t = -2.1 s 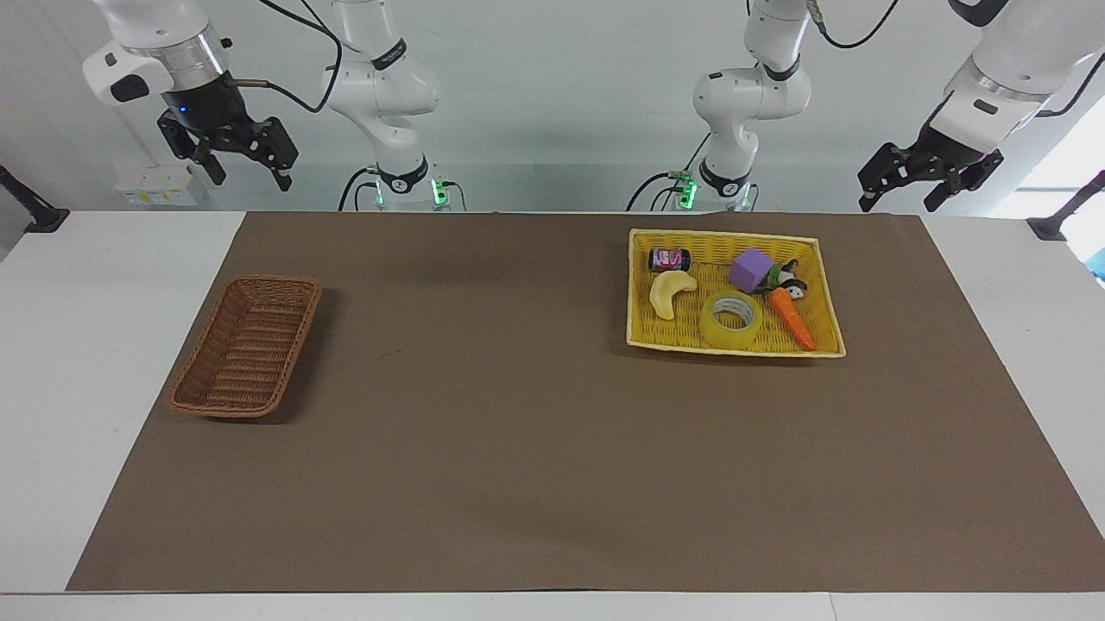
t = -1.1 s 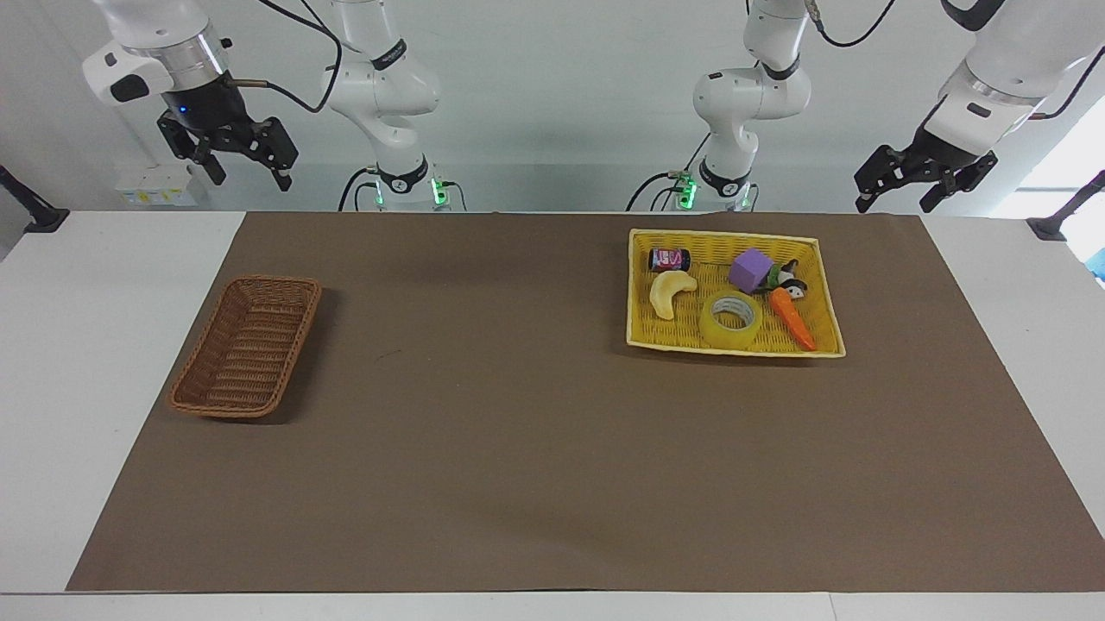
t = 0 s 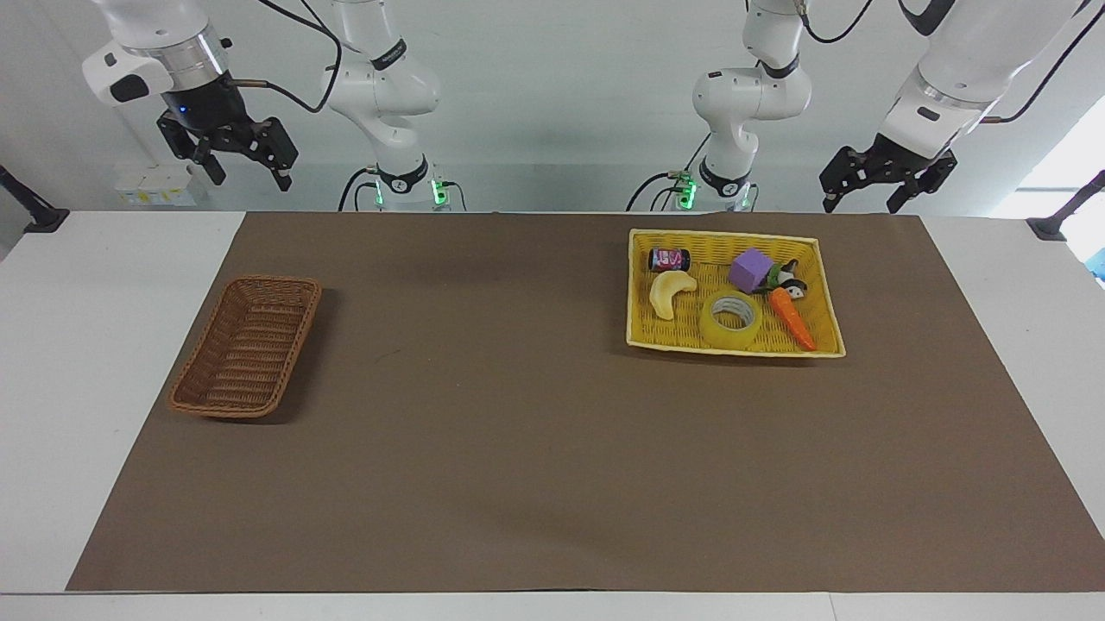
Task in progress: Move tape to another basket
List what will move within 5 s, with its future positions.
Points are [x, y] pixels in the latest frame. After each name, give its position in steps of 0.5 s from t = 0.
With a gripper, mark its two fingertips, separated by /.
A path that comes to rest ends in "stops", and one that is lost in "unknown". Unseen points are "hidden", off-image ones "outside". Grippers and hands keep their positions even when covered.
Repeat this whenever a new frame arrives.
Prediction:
yellow tape roll: [730, 321] [730, 321] [730, 321] [730, 321] [730, 321] [730, 321] [730, 321] [725, 316] [733, 313] [746, 295] [715, 273]
robot's left gripper: [832, 208]/[891, 208] [782, 204]/[841, 201] [761, 199]/[820, 196] [762, 202]/[819, 200] [763, 222]/[819, 225] [752, 257]/[802, 262] [736, 287]/[783, 292] [735, 316]/[757, 318] [746, 318]/[757, 319] [769, 302]/[780, 303] [744, 276]/[754, 278]

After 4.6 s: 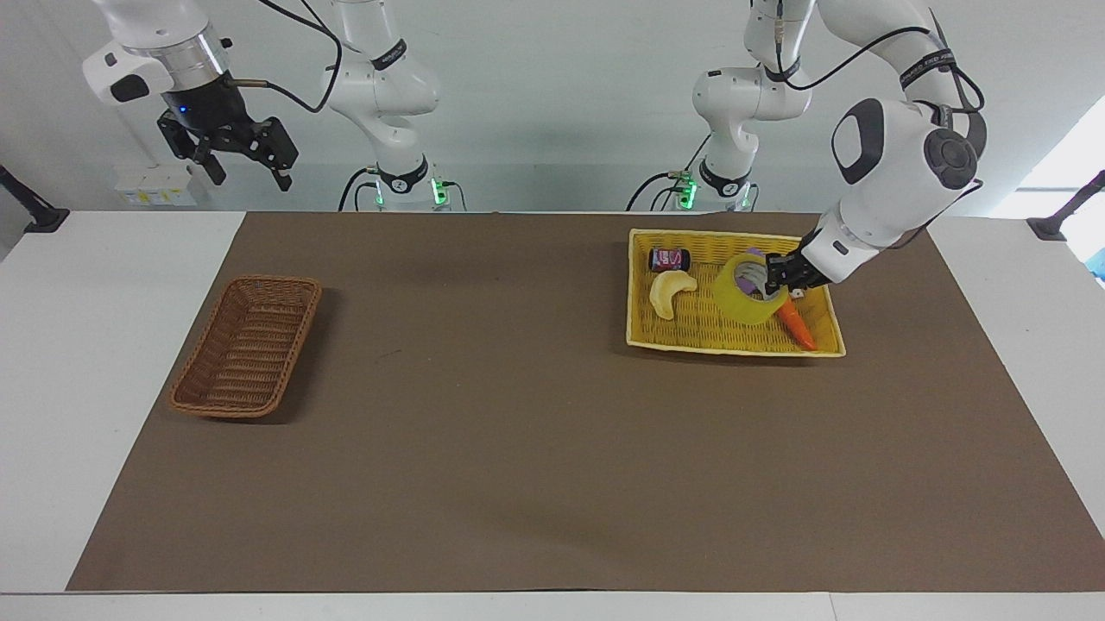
yellow tape roll: [749, 288] [701, 267] [636, 236] [573, 207] [561, 202] [535, 197] [504, 185] [486, 176] [477, 173] [435, 200] [335, 238]
robot's left gripper: [770, 292]/[781, 293] [721, 271]/[731, 273] [649, 240]/[658, 242] [594, 211]/[603, 213] [581, 206]/[590, 208] [553, 200]/[562, 202] [523, 188]/[532, 191] [502, 177]/[511, 181] [494, 176]/[503, 179] [508, 159]/[540, 172] [640, 223]/[674, 218]
robot's right gripper: [223, 180]/[285, 186] [223, 180]/[285, 186] [239, 183]/[302, 187] [307, 214]/[362, 205] [386, 198]/[425, 176] [439, 181]/[468, 154] [457, 178]/[488, 147] [457, 187]/[489, 153] [468, 184]/[485, 167] [458, 193]/[464, 189] [362, 237]/[362, 237]

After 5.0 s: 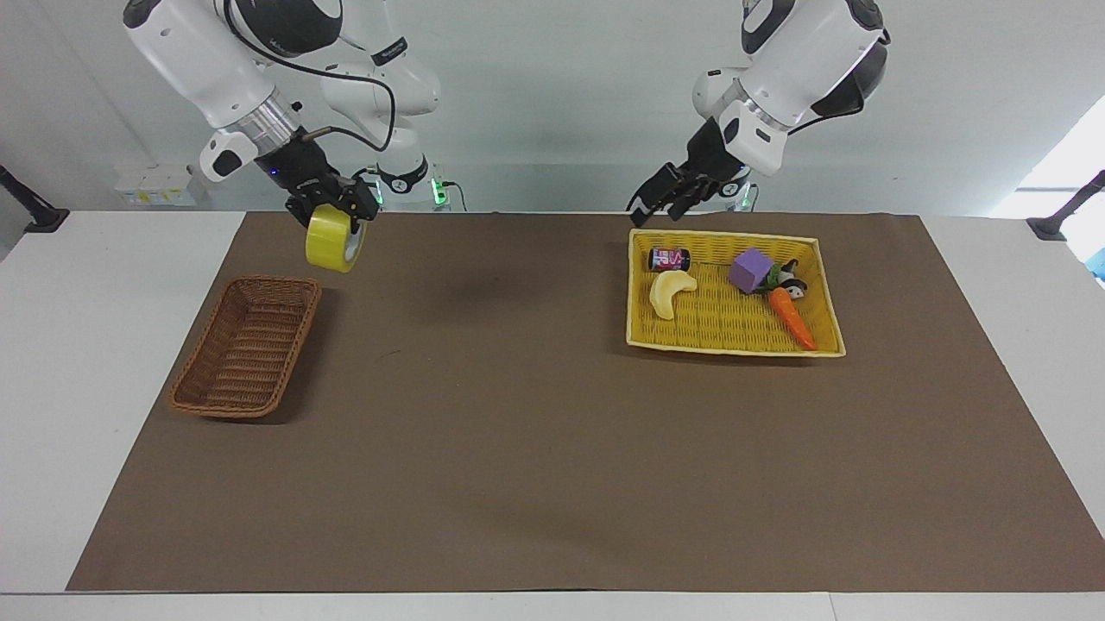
yellow tape roll: [335, 238] [254, 312] [245, 331] [240, 347] [252, 348] [257, 344] stops
robot's left gripper: [640, 223]/[674, 218] [781, 252]/[825, 249] [837, 231]/[897, 230] [853, 237]/[913, 236] [853, 237]/[913, 236] [853, 236]/[914, 235] [862, 233]/[923, 231] stops
robot's right gripper: [362, 237]/[362, 237] [279, 308]/[279, 308] [236, 326]/[236, 326] [260, 340]/[260, 340] [270, 341]/[273, 340] [258, 326]/[299, 313] [252, 294]/[315, 288] [250, 238]/[314, 246] [265, 208]/[327, 215] [298, 196]/[359, 202] [273, 184]/[334, 192]

